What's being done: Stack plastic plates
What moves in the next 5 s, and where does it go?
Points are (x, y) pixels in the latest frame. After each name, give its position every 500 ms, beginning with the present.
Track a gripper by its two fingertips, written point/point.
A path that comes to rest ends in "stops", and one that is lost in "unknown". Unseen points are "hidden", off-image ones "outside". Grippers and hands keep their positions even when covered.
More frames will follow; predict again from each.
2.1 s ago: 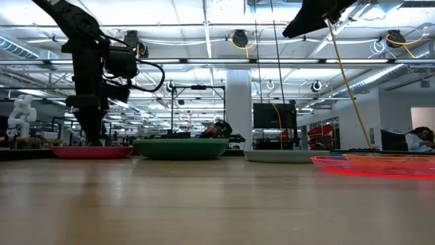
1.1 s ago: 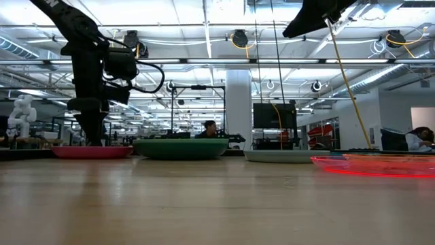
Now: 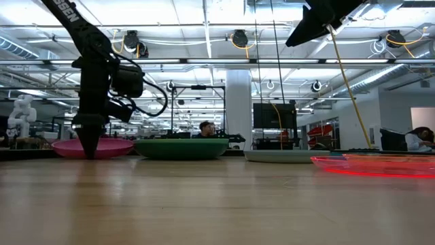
opaque pink plate: (93, 148) (94, 147) (119, 125) (152, 106) (171, 104) (172, 116) (172, 127) (172, 132) (171, 137) hidden hidden
robot's left gripper: (92, 157)/(91, 158) (94, 148)/(94, 148) (113, 122)/(113, 122) (154, 98)/(154, 98) (164, 101)/(164, 101) (161, 113)/(161, 113) (158, 129)/(158, 129) (160, 132)/(160, 132) (161, 132)/(160, 132) (161, 131)/(159, 132) (165, 114)/(164, 113)

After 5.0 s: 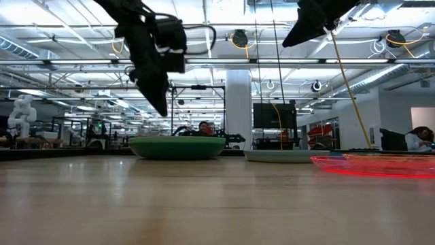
grey plate: (287, 156) (287, 156) (287, 156) (287, 156) (286, 156) (283, 156) (280, 149) (269, 135) (231, 107) (202, 99) (184, 114)
robot's left gripper: (165, 116)/(164, 116) (158, 88)/(157, 87) (141, 75)/(140, 74) (140, 68)/(140, 67) (140, 68)/(140, 67) (145, 60)/(144, 59) (147, 51)/(148, 51) (142, 57)/(143, 58) (141, 56)/(143, 58) (135, 60)/(137, 61) (132, 63)/(134, 64)
robot's right gripper: (283, 45)/(288, 44) (256, 46)/(262, 48) (237, 60)/(244, 63) (231, 73)/(237, 76) (267, 133)/(272, 134) (271, 166)/(275, 163) (262, 162)/(262, 162) (263, 127)/(263, 127) (226, 94)/(226, 94) (197, 95)/(197, 95) (183, 114)/(183, 113)

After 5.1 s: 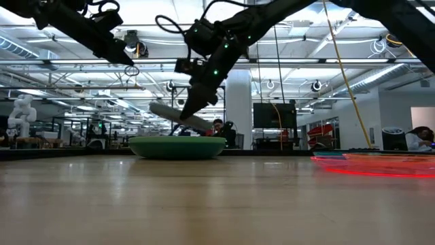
grey plate: (181, 117) (176, 127) (176, 128) (175, 129) hidden hidden hidden hidden hidden hidden hidden
translucent orange plate: (391, 161) (391, 161) (391, 161) (391, 161) (391, 161) (391, 161) (391, 161) (391, 161) (391, 161) (391, 161) (360, 153)
robot's right gripper: (182, 118)/(182, 118) (181, 131)/(181, 131) (182, 131)/(182, 131) (182, 132)/(181, 130) (183, 131)/(184, 127) (191, 110)/(195, 109) (240, 113)/(246, 116) (299, 124)/(304, 122) (355, 151)/(367, 148) (343, 160)/(353, 158) (344, 164)/(345, 164)

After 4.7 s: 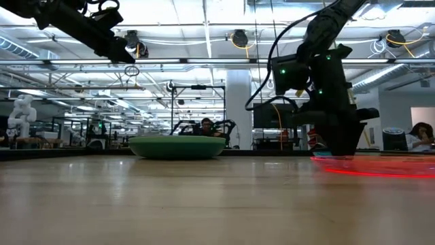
translucent orange plate: (390, 161) (339, 148) (288, 135) (218, 100) (199, 84) (183, 92) (175, 105) (175, 111) (174, 117) (175, 130) (174, 132)
robot's right gripper: (342, 164)/(349, 162) (346, 161)/(346, 161) (273, 118)/(273, 118) (217, 84)/(217, 84) (204, 71)/(204, 71) (184, 88)/(184, 88) (193, 108)/(193, 108) (197, 111)/(197, 111) (196, 113)/(196, 113) (199, 129)/(199, 129) (196, 127)/(194, 126)

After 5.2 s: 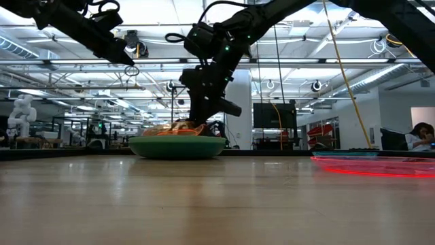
translucent blue plate: (345, 156) (345, 156) (345, 156) (345, 156) (345, 156) (345, 156) (345, 153) (339, 149) (326, 147) (300, 142) (247, 111)
robot's left gripper: (132, 63)/(134, 64) (132, 63)/(134, 64) (132, 63)/(134, 64) (131, 65)/(134, 66) (128, 72)/(131, 72) stops
robot's right gripper: (195, 126)/(191, 123) (197, 126)/(191, 119) (202, 112)/(203, 107) (238, 123)/(239, 120) (278, 127)/(279, 124) (312, 140)/(317, 139) (311, 146)/(316, 144) (314, 160)/(319, 158) (316, 158)/(316, 158) (285, 131)/(285, 131) (236, 96)/(237, 96)

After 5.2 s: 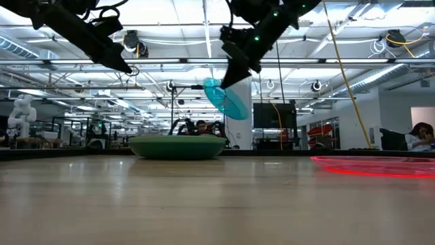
translucent blue plate: (226, 99) (197, 101) (179, 109) (173, 124) (171, 132) (173, 134) hidden hidden hidden hidden hidden
robot's left gripper: (130, 71)/(132, 72) (130, 71)/(132, 72) (130, 71)/(132, 72) (130, 70)/(133, 71) (131, 70)/(133, 71) (131, 71)/(133, 71) (130, 71)/(133, 72) (133, 70)/(135, 70) (139, 64)/(141, 64) (142, 58)/(144, 57) (143, 58)/(145, 57)
robot's right gripper: (222, 89)/(222, 89) (199, 96)/(199, 96) (193, 106)/(193, 106) (187, 128)/(187, 128) (186, 129)/(186, 128) (188, 128)/(187, 124) (185, 126)/(183, 120) (197, 107)/(198, 102) (255, 69)/(256, 77) (317, 97)/(321, 103) (385, 143)/(395, 143)

